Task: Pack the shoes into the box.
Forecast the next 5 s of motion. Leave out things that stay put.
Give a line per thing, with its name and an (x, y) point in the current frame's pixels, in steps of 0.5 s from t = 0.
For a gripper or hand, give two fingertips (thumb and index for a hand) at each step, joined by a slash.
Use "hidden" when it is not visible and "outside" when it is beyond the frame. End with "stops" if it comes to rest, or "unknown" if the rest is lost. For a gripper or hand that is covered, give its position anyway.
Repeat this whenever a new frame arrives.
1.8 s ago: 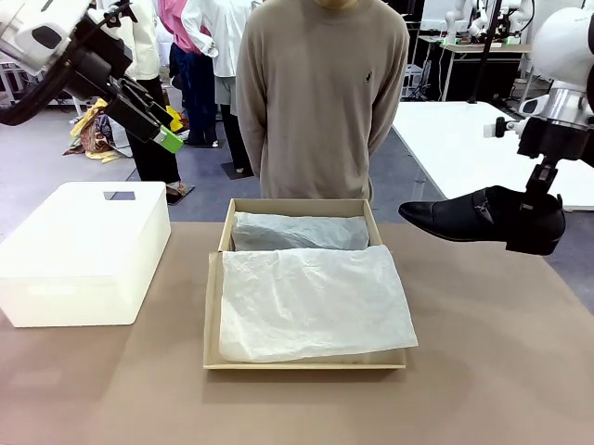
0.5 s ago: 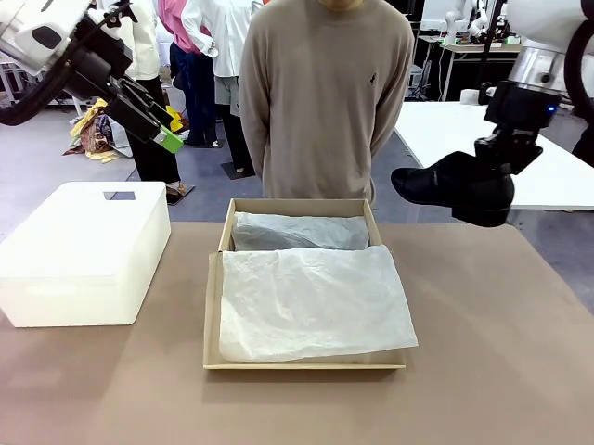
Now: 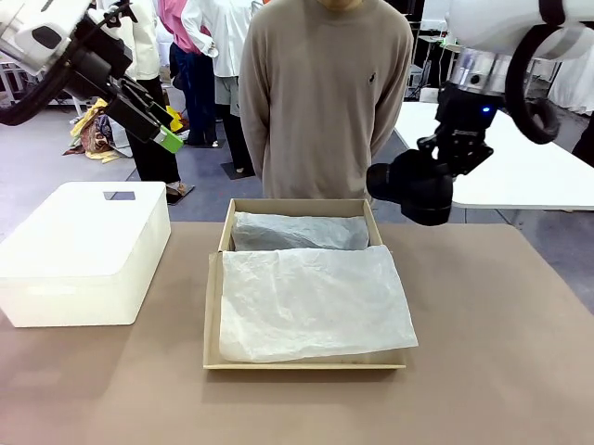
black leather shoe: (413, 185) (395, 187) (396, 190) (392, 181) (362, 185) (325, 185) (328, 189) (331, 192) (335, 195) (317, 201) (299, 207)
robot's right gripper: (440, 196)/(438, 195) (420, 197)/(417, 197) (421, 200)/(418, 199) (412, 189)/(409, 188) (375, 198)/(372, 197) (328, 199)/(326, 198) (332, 203)/(330, 202) (328, 203)/(326, 201) (313, 210)/(312, 208) (276, 216)/(276, 214) (271, 221)/(271, 219)

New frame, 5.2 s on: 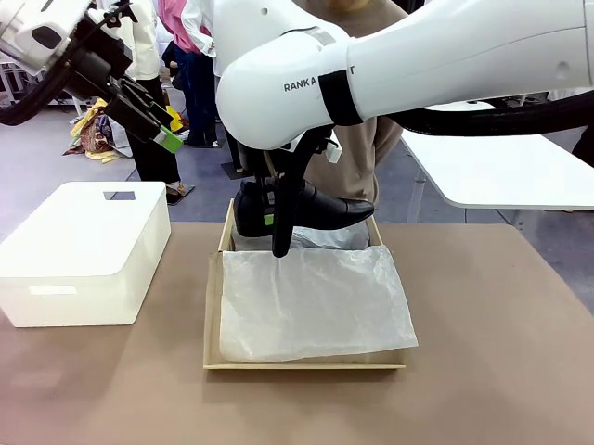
black leather shoe: (299, 209) (299, 220) (299, 223) (295, 225) (293, 229) (292, 236) (292, 247) (292, 256) stops
white tissue paper: (314, 302) (314, 302) (314, 302) (314, 301) (314, 300) (314, 300) (315, 296) (312, 289) stops
robot's right gripper: (272, 222)/(272, 220) (268, 233)/(268, 231) (266, 234)/(267, 232) (261, 235)/(261, 233) (261, 240)/(261, 238) (262, 245)/(262, 243) (260, 254)/(261, 250) (265, 240)/(270, 222) (270, 222)/(279, 196) (271, 219)/(280, 192) (284, 208)/(282, 179)

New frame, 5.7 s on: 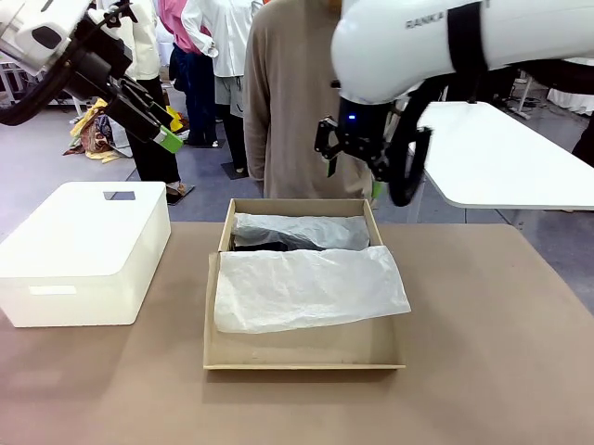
black leather shoe: (292, 259) (292, 259) (292, 259) (292, 259) (295, 249) (299, 243) (302, 239) (303, 251) (303, 254) (303, 254) hidden
white tissue paper: (310, 288) (310, 288) (310, 288) (310, 288) (310, 289) (309, 290) (308, 291) (308, 291) (308, 291) (310, 286) (305, 214)
hand on the left: outside (254, 210)/(247, 221) (273, 210)/(262, 218) (289, 239)/(275, 249) (283, 231)/(277, 237) (290, 236)/(283, 243) (300, 244)/(291, 255) (295, 255)/(287, 265) (306, 246)/(296, 261) (304, 288)/(304, 310) (302, 177)/(304, 188)
robot's right gripper: (377, 196)/(335, 177) (407, 204)/(359, 191) (403, 202)/(354, 189) (427, 192)/(378, 188) (452, 175)/(417, 180) (473, 172)/(453, 191) (475, 170)/(457, 192) (460, 178)/(449, 193) (441, 190)/(442, 196) (439, 206)/(439, 206) (455, 215)/(455, 216)

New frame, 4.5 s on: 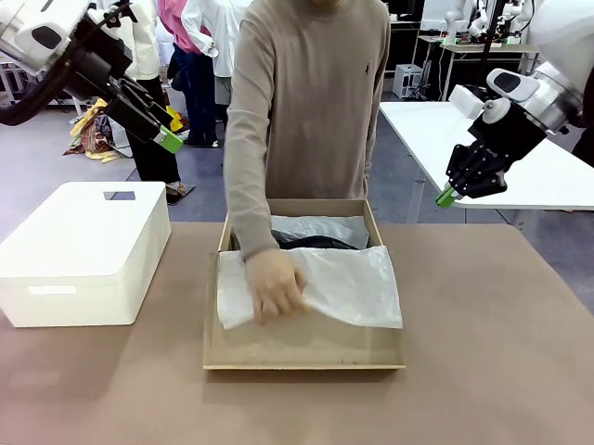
white tissue paper: (310, 286) (305, 214) (304, 230) (302, 237) stops
hand on the left: (304, 288)/(304, 310) (302, 177)/(304, 188) (298, 199)/(287, 217) (282, 211)/(266, 219) (287, 175)/(276, 186) (274, 196)/(265, 203) outside outside outside outside outside
hand on the right: outside (366, 177)/(372, 195) (311, 182)/(322, 214) (310, 185)/(327, 219) (349, 187)/(359, 204) (379, 222)/(385, 232) outside outside outside outside outside
robot's right gripper: (439, 206)/(439, 206) (455, 215)/(455, 216) (450, 214)/(451, 214) (445, 222)/(446, 222) (440, 240)/(440, 240) (438, 260)/(438, 260) (434, 273)/(434, 273) (434, 272)/(434, 272) (426, 281)/(426, 281) (414, 298)/(415, 298) (408, 309)/(408, 309)

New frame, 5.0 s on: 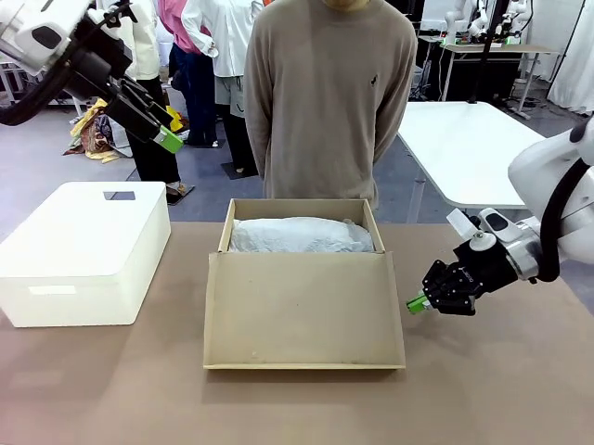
cardboard shoebox with hinged lid: (303, 287) (303, 287) (303, 287) (303, 286) (303, 284) (303, 276) (303, 248) (303, 221) (302, 231) (301, 242) (301, 246)
robot's right gripper: (408, 309)/(408, 309) (403, 310)/(403, 311) (396, 308)/(396, 309) (389, 310)/(389, 310) (381, 308)/(381, 308) (381, 297)/(381, 297) (383, 264)/(383, 264) (384, 227)/(384, 228) (382, 222)/(382, 222) (382, 214)/(382, 214) (383, 217)/(383, 217)

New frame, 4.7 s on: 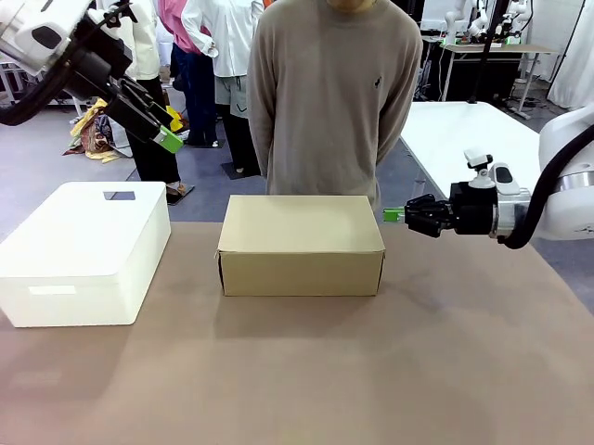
robot's left gripper: (177, 148)/(170, 123) (177, 148)/(170, 123) (177, 148)/(170, 123) (177, 148)/(170, 123) (177, 148)/(170, 123) (205, 149)/(196, 130) (233, 145)/(225, 138) (239, 159)/(239, 159) (240, 158)/(239, 158) (252, 159)/(252, 159) (275, 166)/(275, 166)
robot's right gripper: (383, 215)/(383, 215) (383, 217)/(383, 217) (384, 216)/(384, 216) (395, 210)/(396, 211) (416, 203)/(416, 210) (442, 192)/(438, 207) (453, 187)/(447, 207) (463, 188)/(453, 215) (461, 191)/(452, 218) (464, 187)/(454, 213) (485, 167)/(468, 194)

